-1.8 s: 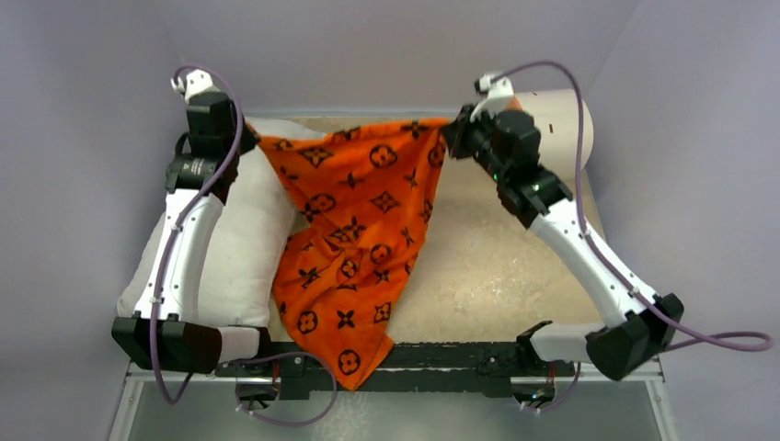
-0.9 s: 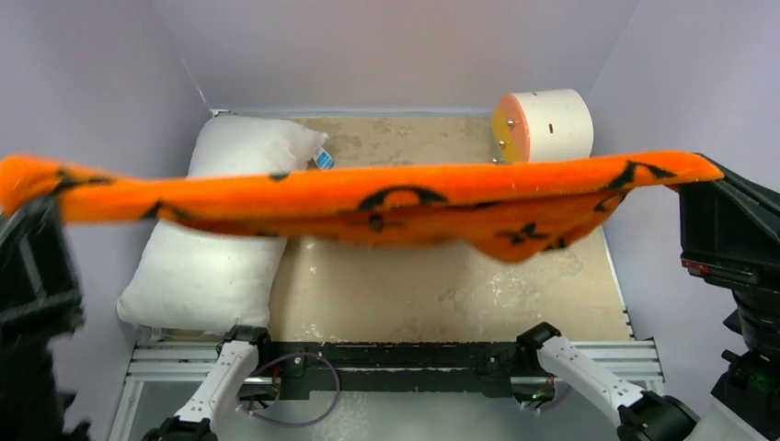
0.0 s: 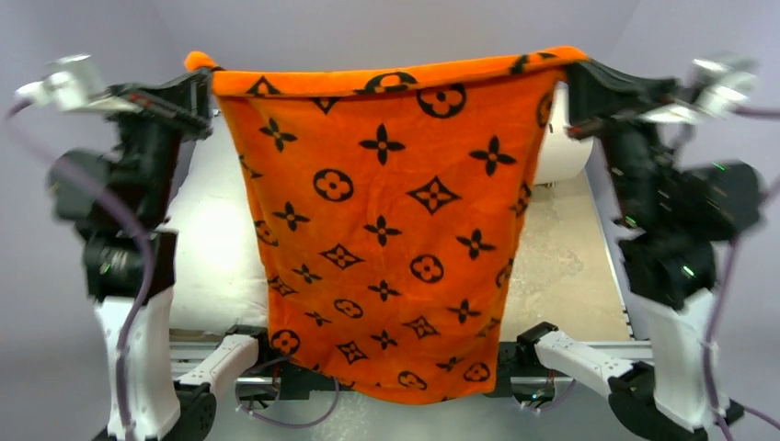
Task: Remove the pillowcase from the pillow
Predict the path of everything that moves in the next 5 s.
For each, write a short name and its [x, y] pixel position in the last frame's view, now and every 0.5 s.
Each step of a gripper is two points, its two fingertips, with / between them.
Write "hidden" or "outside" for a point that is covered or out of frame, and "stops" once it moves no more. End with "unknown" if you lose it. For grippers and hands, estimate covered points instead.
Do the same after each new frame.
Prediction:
orange patterned pillowcase: [388, 222] [390, 224] [399, 206] [402, 163] [403, 104] [382, 230] [413, 198] [396, 216] [412, 161] [407, 187] [401, 205]
robot's left gripper: [206, 66]/[209, 65] [300, 91]/[301, 91] [320, 77]/[321, 76] [308, 41]/[310, 40] [73, 36]/[76, 37] [39, 49]/[43, 51] outside [333, 61]/[335, 61] [339, 45]/[341, 45] [309, 90]/[311, 90] [299, 168]/[301, 168]
robot's right gripper: [567, 48]/[567, 48] [489, 67]/[489, 67] [486, 56]/[486, 56] [510, 23]/[510, 23] [731, 66]/[731, 66] outside [651, 3]/[652, 3] [507, 39]/[507, 39] [524, 20]/[524, 20] [515, 70]/[515, 70] [483, 170]/[483, 170]

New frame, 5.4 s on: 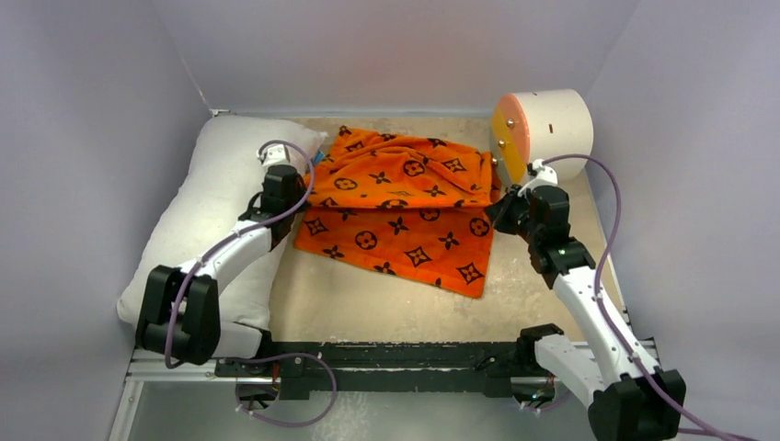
orange patterned pillowcase: [402, 207] [405, 215] [405, 221] [403, 223] [400, 235] [397, 247] [395, 254] [395, 258] [396, 262] stops
robot's left gripper: [298, 195]/[300, 195] [311, 228]/[312, 227] [303, 229]/[305, 228] [301, 226]/[303, 226] [297, 230]/[299, 230] [292, 232]/[294, 231] [291, 231]/[292, 231] [287, 222]/[289, 222] [287, 232]/[289, 231] [281, 217]/[304, 212] [317, 154]/[343, 151]
robot's right gripper: [488, 208]/[488, 208] [500, 240]/[500, 240] [487, 259]/[487, 259] [480, 276]/[480, 276] [464, 300]/[464, 300] [457, 304]/[457, 304] [449, 315]/[450, 315] [420, 335]/[420, 335] [443, 363]/[443, 363] [416, 358]/[447, 330] [445, 219]/[473, 228]

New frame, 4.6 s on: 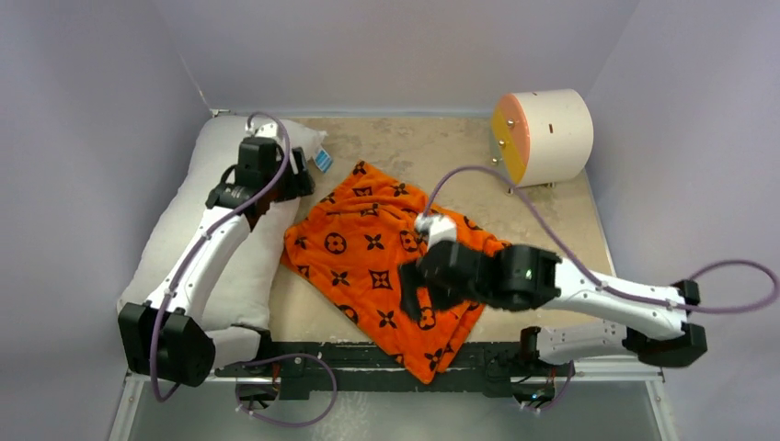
orange patterned pillowcase: [396, 267] [396, 267] [396, 267] [396, 267] [396, 267] [396, 267] [400, 258] [404, 251] [406, 222] [407, 186] [392, 159]
robot's left gripper: [287, 189]/[314, 184] [327, 158]/[349, 156] [345, 158]/[365, 156] [351, 162]/[369, 159] [357, 160]/[371, 157] [361, 165]/[367, 163] [362, 157]/[363, 157] [349, 154]/[350, 154] [342, 121]/[343, 121] [296, 102]/[298, 101] [235, 107]/[237, 106]
robot's right gripper: [403, 305]/[439, 288] [482, 222]/[505, 236] [496, 244]/[513, 260] [495, 239]/[505, 249] [495, 237]/[502, 243] [496, 236]/[502, 242] [508, 237]/[508, 237] [523, 228]/[523, 228] [537, 194]/[537, 194] [528, 147]/[528, 147] [551, 107]/[551, 107]

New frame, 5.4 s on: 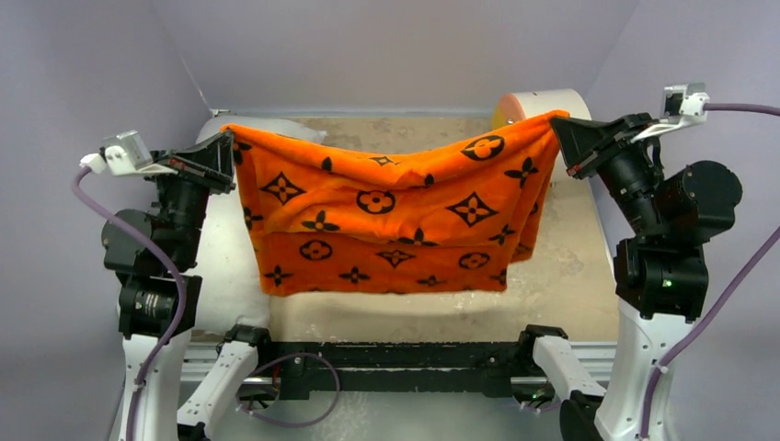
orange patterned pillowcase: [392, 213] [388, 174] [392, 197] [397, 209] [402, 204] [405, 202] stops
robot's left gripper: [228, 128]/[230, 128] [215, 134]/[217, 134] [231, 134]/[233, 134] [282, 124]/[284, 123] [294, 111]/[317, 100] [336, 219]/[363, 216] [338, 232]/[364, 227] [337, 248]/[363, 243] [333, 257]/[358, 250] [330, 257]/[354, 249] [324, 258]/[349, 249]
robot's right gripper: [558, 114]/[558, 114] [564, 124]/[564, 124] [560, 123]/[560, 123] [514, 116]/[514, 116] [499, 100]/[519, 106] [472, 211]/[495, 216] [473, 242]/[490, 247] [473, 245]/[487, 250] [474, 245]/[494, 254] [479, 252]/[489, 257] [498, 224]/[498, 224]

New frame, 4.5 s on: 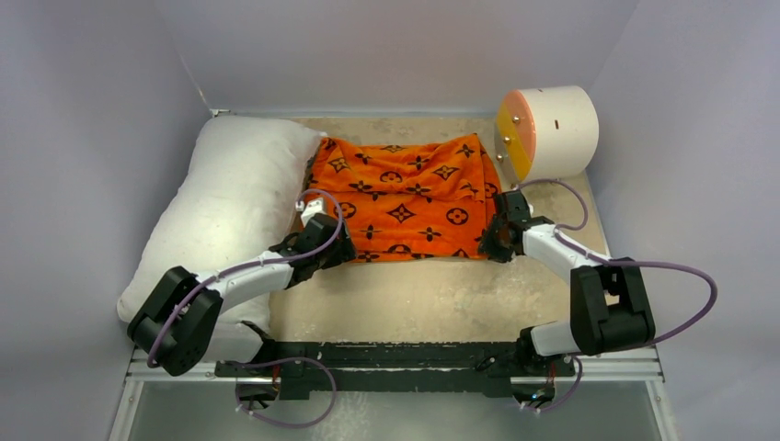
small round drawer cabinet: [547, 134] [547, 134] [547, 134] [547, 134] [547, 134] [547, 134] [547, 134] [547, 134] [547, 134] [538, 118] [537, 114]
robot's left gripper: [329, 257]/[354, 249] [324, 257]/[349, 249] [324, 257]/[349, 249] [313, 260]/[335, 252] [317, 253]/[336, 245] [324, 244]/[331, 241] [324, 235]/[326, 234] [321, 239]/[322, 238] [313, 248]/[333, 240] [320, 214]/[342, 208] [320, 218]/[342, 212]
robot's right gripper: [480, 252]/[488, 256] [500, 223]/[500, 223] [514, 236]/[517, 237] [509, 240]/[512, 241] [509, 239]/[511, 240] [508, 239]/[510, 240] [511, 236]/[511, 236] [515, 230]/[517, 231] [512, 215]/[538, 229] [496, 191]/[511, 196] [493, 174]/[506, 178]

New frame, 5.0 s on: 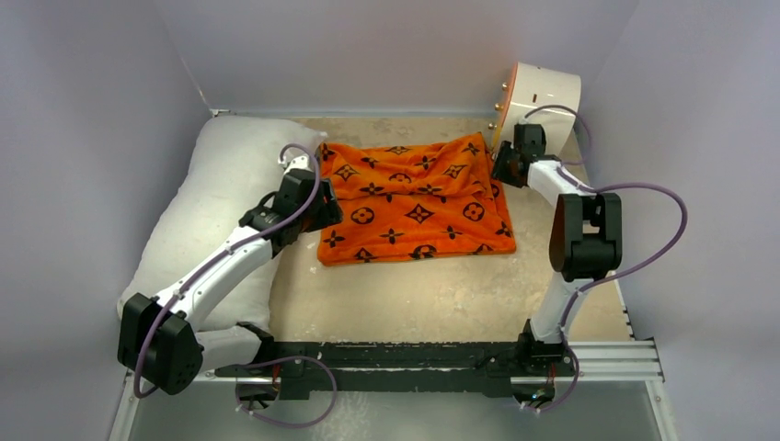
orange patterned pillowcase: [414, 200] [414, 200] [414, 200] [414, 200] [414, 200] [414, 200] [414, 200] [413, 202] [409, 226] [403, 245] [401, 249]
robot's left gripper: [319, 218]/[341, 212] [319, 222]/[341, 216] [319, 222]/[341, 216] [319, 223]/[341, 217] [313, 220]/[336, 214] [308, 179]/[328, 173] [371, 214]/[392, 217] [333, 252]/[354, 249] [328, 267]/[346, 258] [307, 272]/[332, 259] [279, 186]/[307, 178]
robot's right gripper: [493, 177]/[505, 181] [491, 180]/[506, 186] [486, 194]/[492, 197] [484, 194]/[484, 194] [499, 178]/[499, 178] [495, 192]/[507, 197] [475, 200]/[490, 205] [461, 229]/[475, 236] [446, 267]/[459, 273] [445, 257]/[471, 265] [483, 184]/[508, 193]

